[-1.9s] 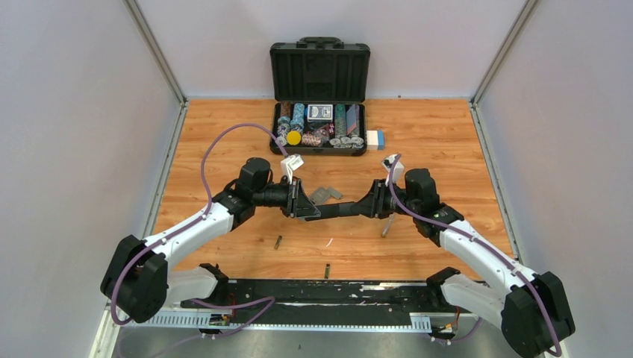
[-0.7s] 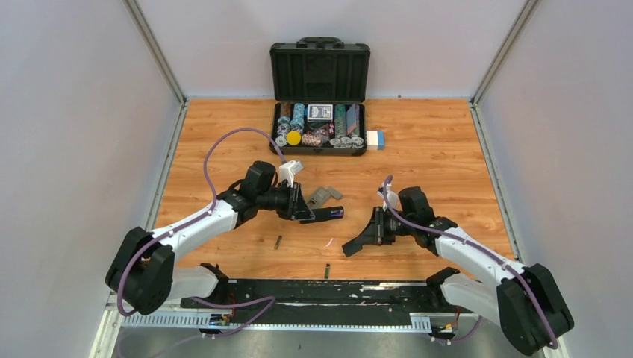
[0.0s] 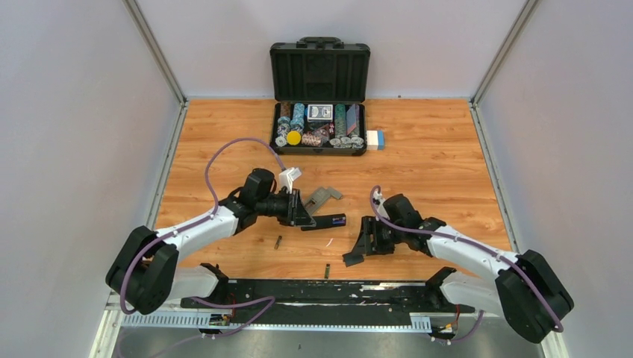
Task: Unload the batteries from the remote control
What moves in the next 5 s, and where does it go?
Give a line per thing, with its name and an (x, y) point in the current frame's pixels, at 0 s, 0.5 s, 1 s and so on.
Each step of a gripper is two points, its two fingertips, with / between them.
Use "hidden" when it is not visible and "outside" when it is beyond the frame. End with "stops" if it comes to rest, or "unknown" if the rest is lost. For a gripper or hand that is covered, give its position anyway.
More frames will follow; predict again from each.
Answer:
black remote control: (323, 222) (328, 234) (332, 232) (329, 233) stops
purple and black battery: (338, 222) (343, 233) (347, 231) (343, 229) stops
robot's left gripper: (313, 223)/(315, 223) (318, 237)/(320, 237) (320, 233)/(322, 233) (317, 235)/(320, 235) (308, 239)/(316, 241) (296, 233)/(311, 237) (303, 227)/(319, 236) (301, 229)/(316, 242) (305, 226)/(320, 240) (312, 230)/(325, 244) (319, 232)/(325, 240)
robot's right gripper: (352, 252)/(365, 252) (366, 221)/(385, 223) (380, 225)/(398, 230) stops

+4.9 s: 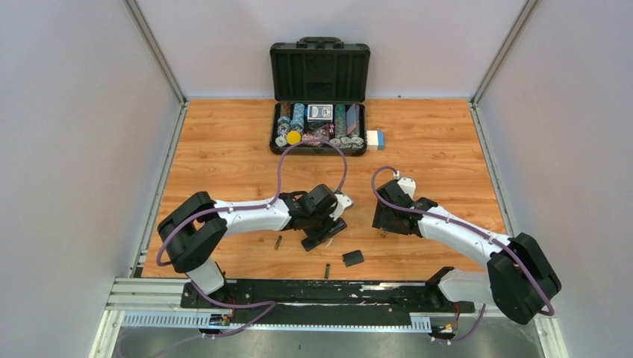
thin clear-handled screwdriver: (389, 223) (389, 223) (389, 223) (388, 223) (380, 221) (346, 210) (335, 219) (332, 217) (330, 215) (330, 215) (332, 207)
purple and black battery: (338, 226) (342, 234) (344, 241) stops
robot's left gripper: (319, 232)/(326, 240) (322, 234)/(326, 243) (323, 239)/(326, 250) (321, 232)/(328, 248) (304, 206)/(323, 225) (303, 189)/(318, 198) (313, 188)/(321, 195) (314, 193)/(322, 195) (322, 196)/(324, 196) (323, 197)/(323, 197) (319, 187)/(319, 187)
robot's right gripper: (378, 223)/(393, 227) (380, 225)/(395, 228) (383, 227)/(392, 230) (386, 228)/(390, 229) (378, 218)/(381, 219) (345, 220)/(346, 219) (337, 228)/(338, 226) (334, 225)/(336, 223) (334, 224)/(336, 221) (335, 223)/(337, 220) (340, 211)/(358, 199)

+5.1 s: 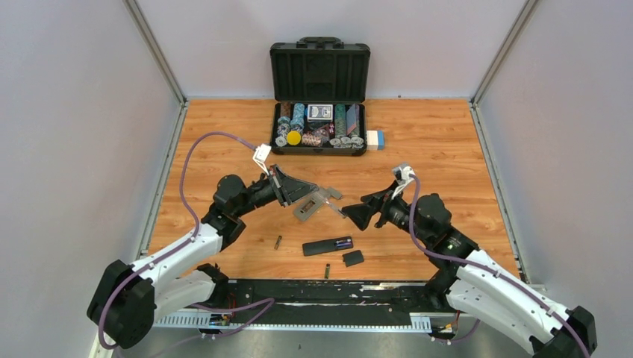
thin clear-handled screwdriver: (332, 206) (331, 195) (329, 192) (326, 190) (325, 189) (324, 188) (323, 188) (326, 187) (332, 186) (331, 216) (328, 225)
robot's left gripper: (317, 185)/(317, 185) (312, 176)/(312, 176) (311, 175)/(311, 175) (310, 173)/(310, 173) (308, 174)/(308, 174) (308, 174)/(308, 174) (307, 173)/(307, 173) (307, 173)/(307, 173) (303, 171)/(314, 175) (318, 203)/(323, 217) (323, 221)/(324, 228)
robot's right gripper: (343, 208)/(360, 198) (348, 205)/(355, 197) (339, 201)/(342, 194) (332, 194)/(332, 189) (329, 191)/(329, 188) (327, 191)/(327, 188) (325, 191)/(326, 189) (325, 190)/(326, 189) (341, 189)/(343, 187) (340, 220)/(340, 218) (339, 225)/(339, 223)

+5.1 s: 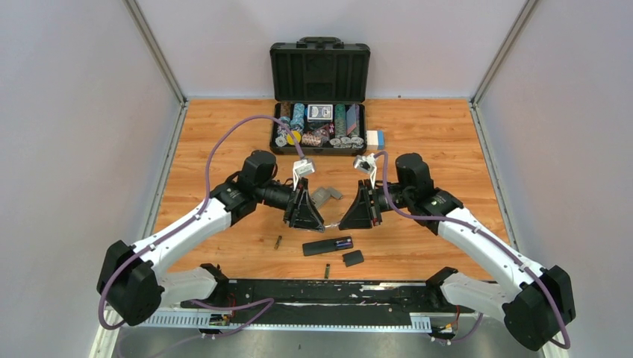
thin clear-handled screwdriver: (327, 226) (326, 226) (326, 226) (326, 226) (329, 226) (338, 227) (351, 231) (354, 232) (355, 233) stops
robot's left gripper: (324, 222)/(324, 229) (327, 229)/(327, 229) (330, 226)/(330, 226) (330, 226)/(330, 226) (329, 221)/(330, 229) (303, 203)/(320, 212) (296, 226)/(317, 235) (300, 233)/(320, 239) (302, 237)/(319, 240) stops
robot's right gripper: (339, 225)/(339, 223) (339, 226)/(339, 223) (338, 225)/(338, 221) (337, 223)/(337, 221) (337, 222)/(337, 220) (343, 223)/(345, 222) (353, 227)/(356, 225) (356, 231)/(359, 229) (356, 233)/(360, 231) stops

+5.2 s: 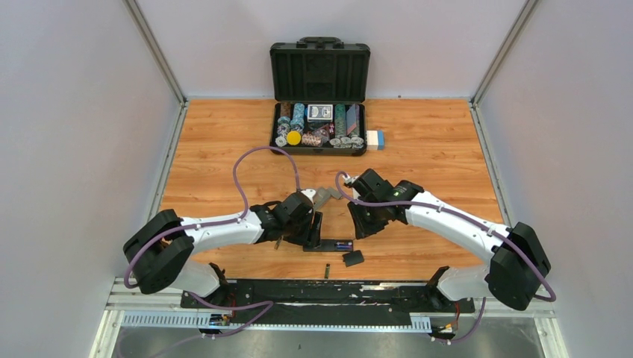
robot's right gripper: (358, 236)/(362, 235) (359, 238)/(363, 236) (358, 238)/(362, 236) (358, 238)/(361, 237) (353, 235)/(357, 234) (349, 237)/(352, 235) (348, 247)/(351, 246) (344, 243)/(348, 242) (355, 237)/(358, 235) (363, 238)/(367, 237) (362, 239)/(366, 238)

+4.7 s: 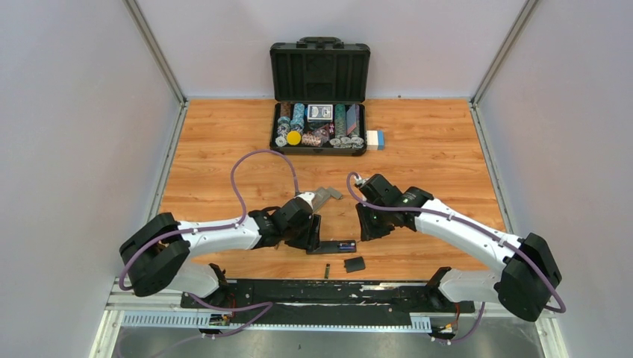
thin clear-handled screwdriver: (361, 240) (360, 240) (360, 240) (360, 239) (360, 238) (360, 237) (358, 231) (350, 224) (351, 232) (353, 240) (352, 243)
robot's right gripper: (363, 239)/(367, 238) (362, 239)/(366, 238) (361, 239)/(365, 238) (360, 236)/(364, 235) (360, 235)/(364, 234) (360, 235)/(364, 234) (359, 227)/(363, 227) (349, 221)/(353, 221) (350, 233)/(353, 232) (355, 242)/(358, 240) (352, 241)/(356, 240)

